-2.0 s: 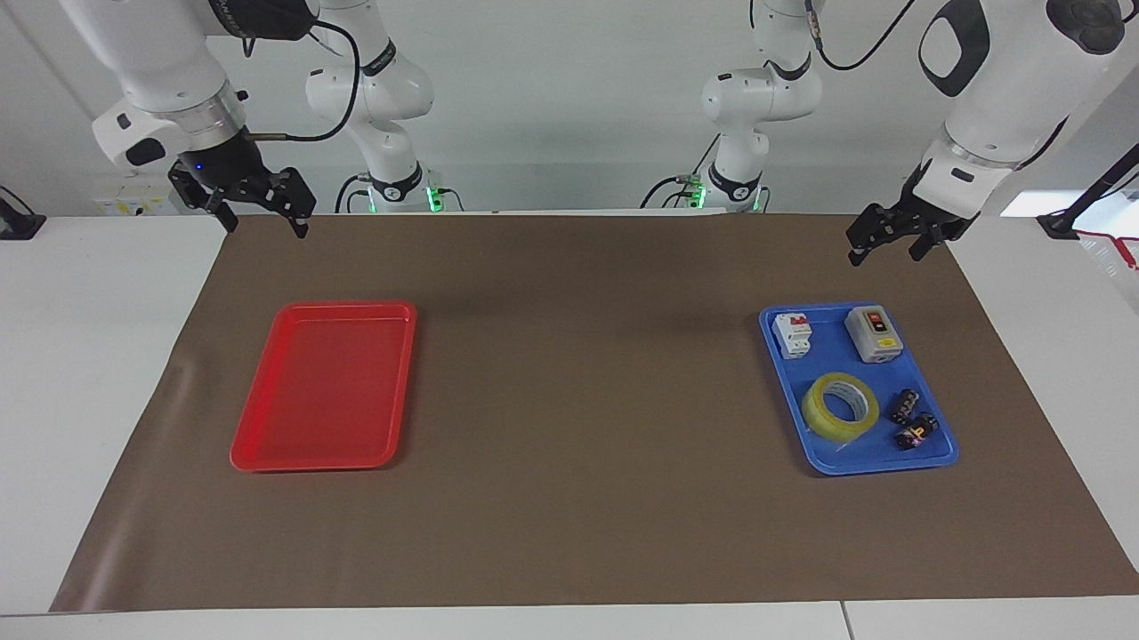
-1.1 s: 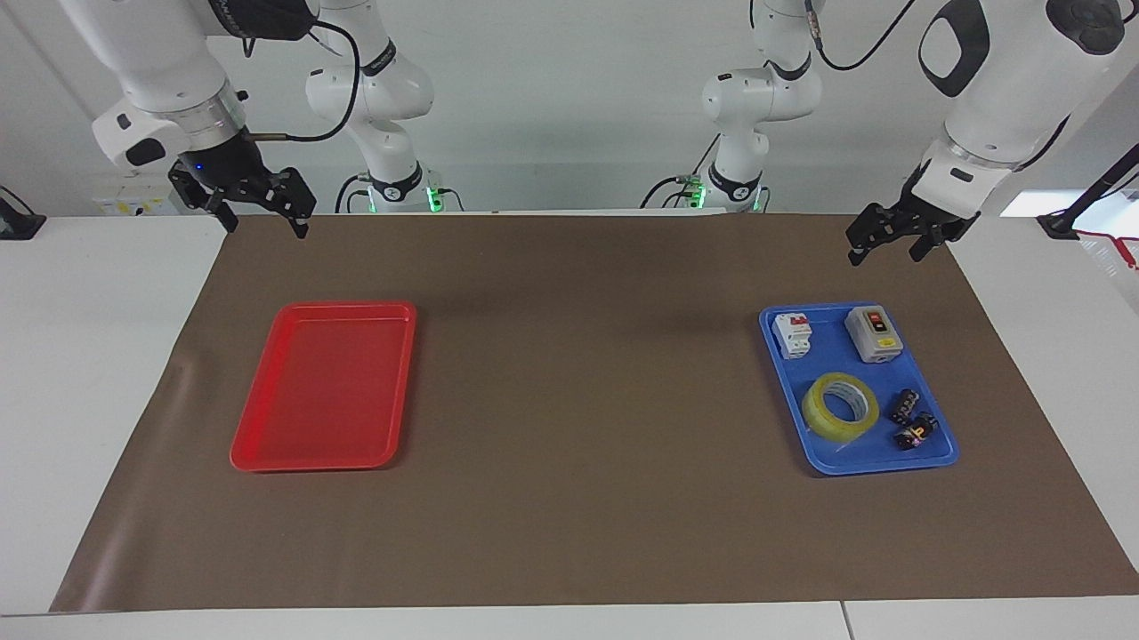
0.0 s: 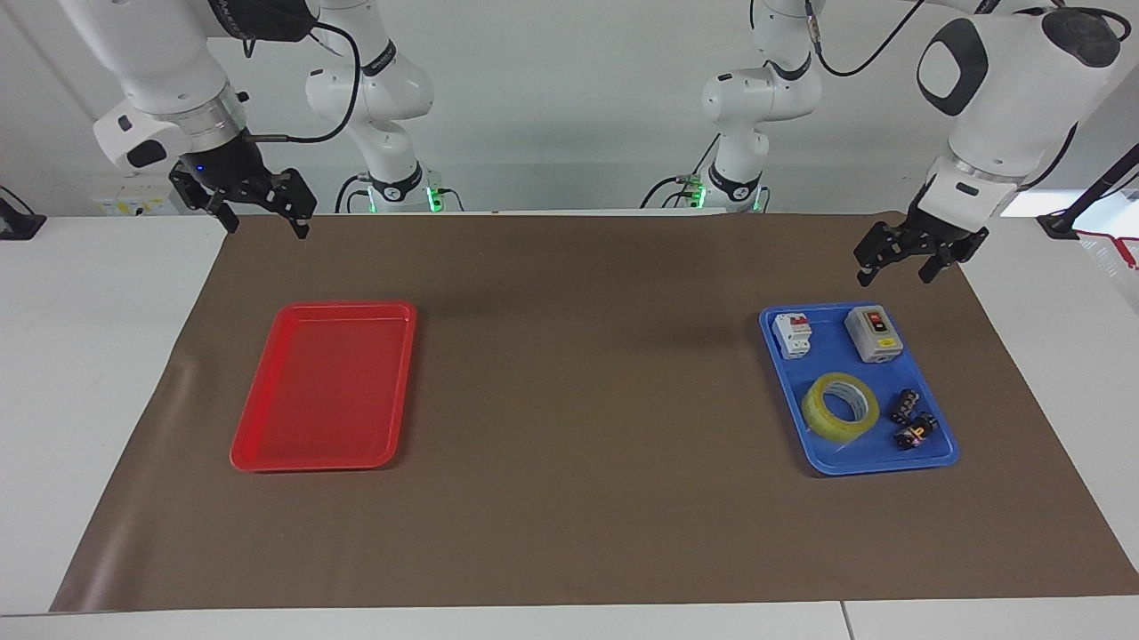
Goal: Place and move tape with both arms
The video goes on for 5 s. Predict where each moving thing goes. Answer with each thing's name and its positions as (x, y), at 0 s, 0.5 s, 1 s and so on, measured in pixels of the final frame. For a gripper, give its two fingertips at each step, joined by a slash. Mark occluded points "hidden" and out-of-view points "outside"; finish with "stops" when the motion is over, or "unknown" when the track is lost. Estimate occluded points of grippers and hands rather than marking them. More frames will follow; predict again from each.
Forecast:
yellow tape roll: (840, 407) (840, 407) (840, 407) (840, 407) (840, 405) (807, 395) (724, 378) (641, 367) (599, 368) stops
robot's left gripper: (867, 280)/(924, 276) (847, 358)/(899, 354) (862, 388)/(911, 384) (848, 400)/(895, 396) (851, 403)/(875, 402) (866, 387)/(878, 386) (771, 370)/(782, 369) (654, 363)/(665, 361) (612, 367)/(624, 364) (629, 368)/(675, 356) (738, 333)/(790, 323)

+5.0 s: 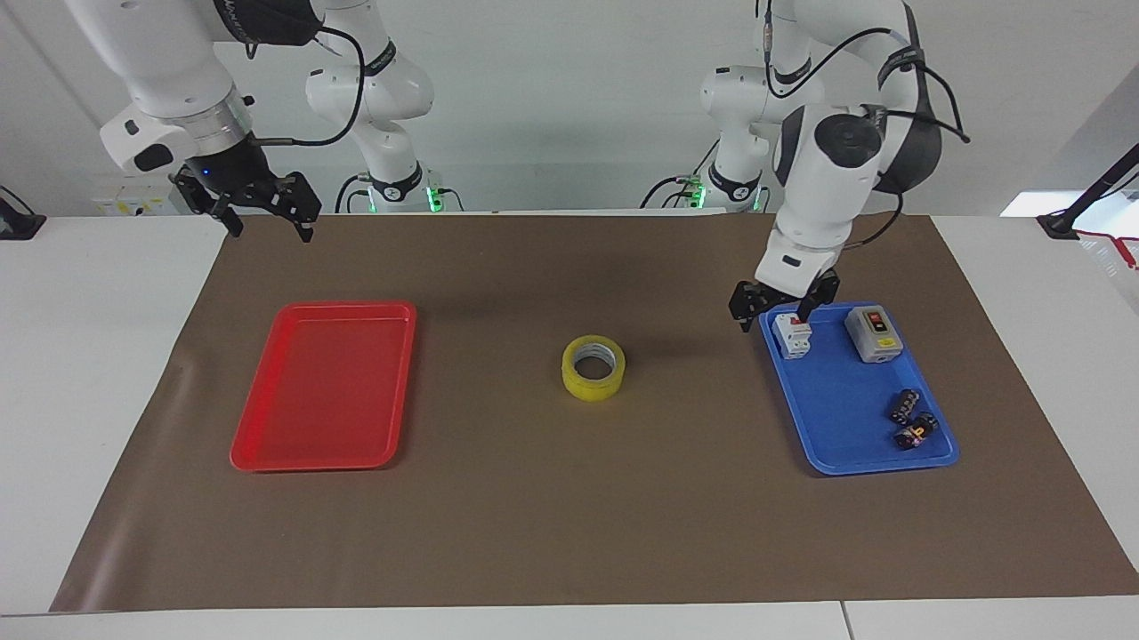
yellow tape roll: (593, 368) (593, 368) (593, 368) (593, 368) (593, 368) (593, 368) (593, 359) (572, 357) (450, 357) (357, 366) (329, 372)
robot's left gripper: (744, 330)/(795, 321) (817, 279)/(872, 272) (852, 265)/(908, 259) (855, 260)/(910, 254) (859, 258)/(915, 252) (874, 254)/(931, 249) (882, 251)/(938, 246) (878, 246)/(934, 243) stops
robot's right gripper: (239, 231)/(304, 236) (351, 269)/(415, 261) (491, 329)/(546, 315) (552, 358)/(599, 342) (544, 373)/(588, 357) (548, 379)/(591, 362) (566, 378)/(577, 374) (538, 372)/(550, 369) (408, 368)/(422, 366) (316, 388)/(329, 383) (297, 391)/(310, 386)

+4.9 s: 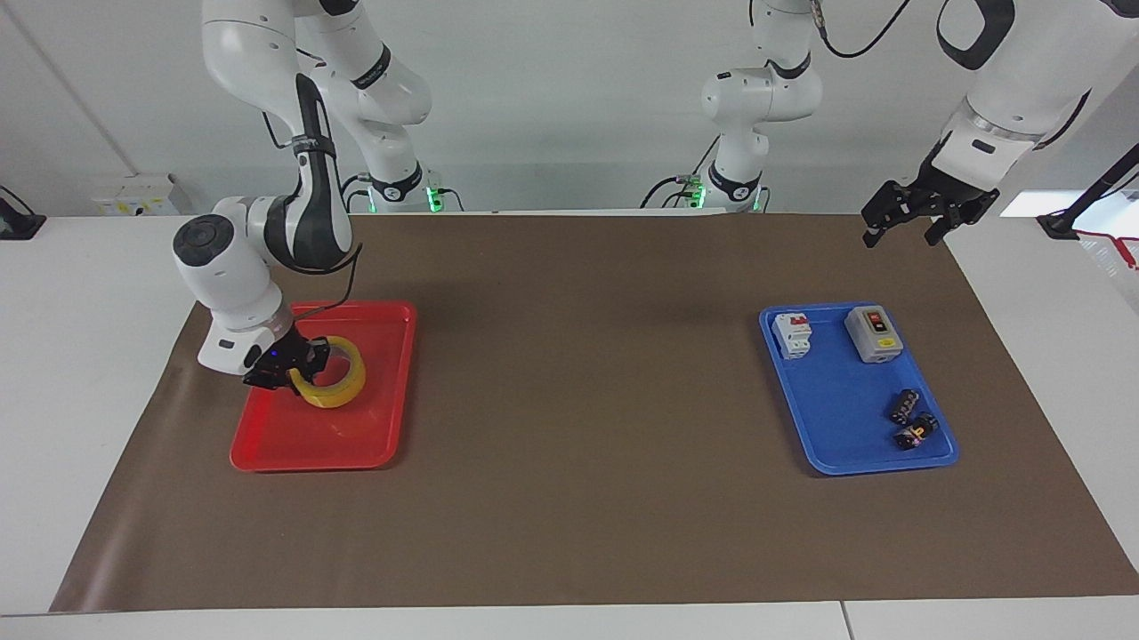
robot's right gripper: (298, 391)/(310, 386) (305, 393)/(317, 388) (292, 394)/(328, 382) (291, 375)/(347, 367) (287, 317)/(349, 317) (243, 237)/(310, 243) (210, 225)/(274, 233) (237, 215)/(300, 224) (250, 217)/(315, 222) stops

